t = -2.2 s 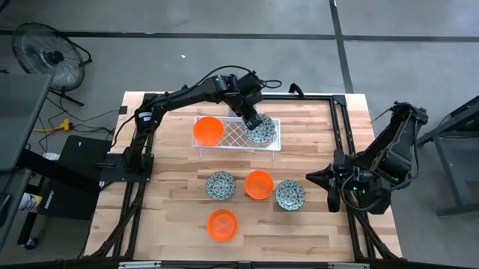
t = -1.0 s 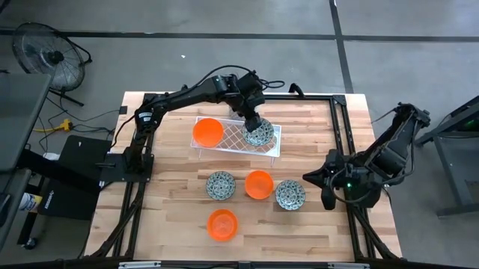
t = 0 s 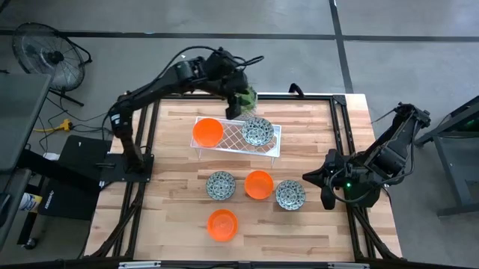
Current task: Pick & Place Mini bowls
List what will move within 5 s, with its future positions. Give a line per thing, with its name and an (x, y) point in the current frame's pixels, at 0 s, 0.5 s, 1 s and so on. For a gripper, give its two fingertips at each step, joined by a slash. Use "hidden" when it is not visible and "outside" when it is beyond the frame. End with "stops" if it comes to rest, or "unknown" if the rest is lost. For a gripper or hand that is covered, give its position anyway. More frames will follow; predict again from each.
orange mini bowl: (222, 225) (222, 225) (222, 225) (222, 225) (222, 225) (222, 225) (222, 225) (222, 225) (222, 225) (216, 231) (208, 221)
robot's left gripper: (250, 95)/(251, 105) (222, 126)/(222, 137) (218, 177)/(219, 188) (221, 209)/(222, 220) (211, 212)/(213, 222) (207, 211)/(210, 219) (210, 206)/(215, 214) (211, 206)/(215, 214) (212, 211)/(215, 219) (212, 219)/(212, 219) (209, 212)/(209, 212)

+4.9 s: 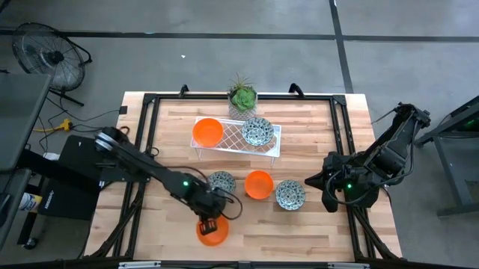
orange mini bowl: (213, 229) (192, 188) (192, 155) (192, 123) (200, 122) (203, 122) (203, 125) (204, 126) (206, 128) stops
robot's left gripper: (212, 217)/(212, 217) (192, 175)/(192, 175) (188, 120)/(188, 120) (195, 114)/(195, 114) (201, 113)/(201, 113) (200, 116)/(200, 116) (201, 118)/(201, 118) (201, 119)/(201, 119) (201, 118)/(202, 120) (202, 115)/(204, 119) (204, 107)/(206, 114)
robot's right gripper: (305, 182)/(305, 182) (305, 182)/(305, 181) (304, 179)/(304, 179) (300, 171)/(301, 171) stops

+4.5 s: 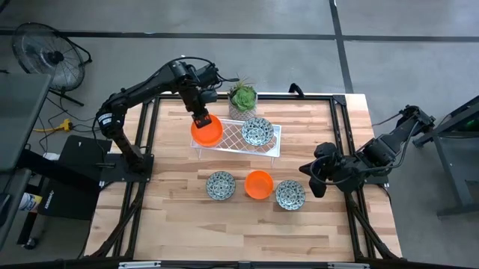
robot's left gripper: (202, 115)/(204, 119) (204, 107)/(206, 114) (203, 106)/(204, 114) (208, 111)/(206, 119) (211, 113)/(208, 120) (209, 115)/(209, 115) (211, 119)/(211, 119) (211, 120)/(211, 120) (212, 121)/(212, 121) stops

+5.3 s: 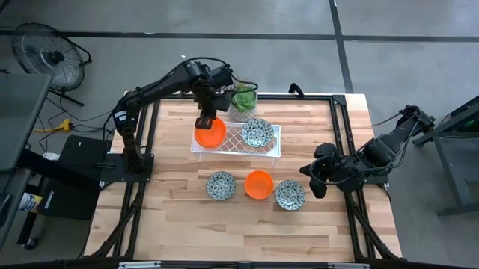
robot's left gripper: (215, 118)/(215, 118) (215, 123)/(215, 124) (216, 121)/(216, 122) (215, 119)/(213, 126) (214, 118)/(212, 126) (218, 100)/(216, 109) (216, 95)/(214, 105) (222, 124)/(218, 135) (218, 148)/(214, 160) (206, 155)/(202, 168) (185, 155)/(182, 168)
robot's right gripper: (299, 171)/(300, 170) (299, 171)/(300, 170) (300, 171)/(300, 171) (300, 171)/(300, 171) (300, 171)/(300, 170) (300, 171)/(300, 170) (301, 175)/(301, 175) (301, 173)/(301, 173) (292, 188)/(292, 185) (270, 198)/(270, 190) (258, 200)/(258, 192)

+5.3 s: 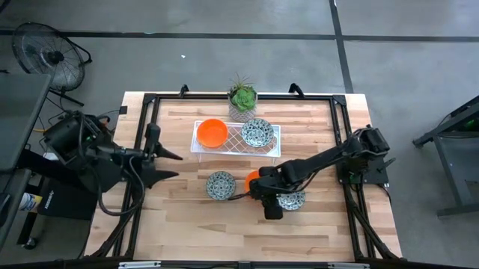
blue patterned mini bowl: (290, 194) (290, 194) (291, 194) (294, 192) (295, 190) (295, 189) (294, 190) (296, 188) (298, 185) (304, 179) (300, 166)
robot's left gripper: (182, 161)/(179, 174) (179, 168)/(174, 181) (179, 170)/(174, 183) stops
robot's right gripper: (262, 203)/(261, 196) (278, 200)/(282, 191) (277, 203)/(284, 196) (283, 203)/(289, 195) (287, 203)/(289, 199) (286, 203)/(288, 200) (284, 203)/(287, 198) (287, 200)/(288, 199) (291, 197)/(291, 197) (299, 190)/(299, 190) (298, 178)/(298, 178)

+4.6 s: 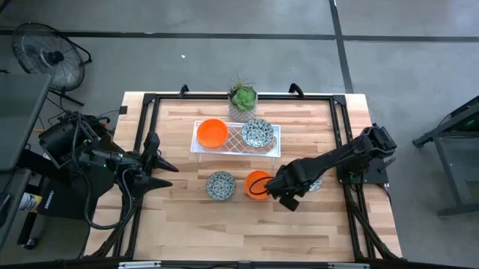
blue patterned mini bowl: (307, 176) (298, 164) (285, 147) (274, 130) (263, 124) (256, 123) (254, 126) (254, 127) (255, 128) stops
robot's right gripper: (301, 187)/(301, 187) (295, 175)/(295, 175) (284, 160)/(284, 160) (280, 143)/(280, 143) (274, 136)/(274, 136) (268, 134)/(268, 134) (266, 136)/(266, 136) (267, 136)/(267, 136) (267, 138)/(267, 138) (267, 138)/(267, 138) (267, 142)/(267, 142)

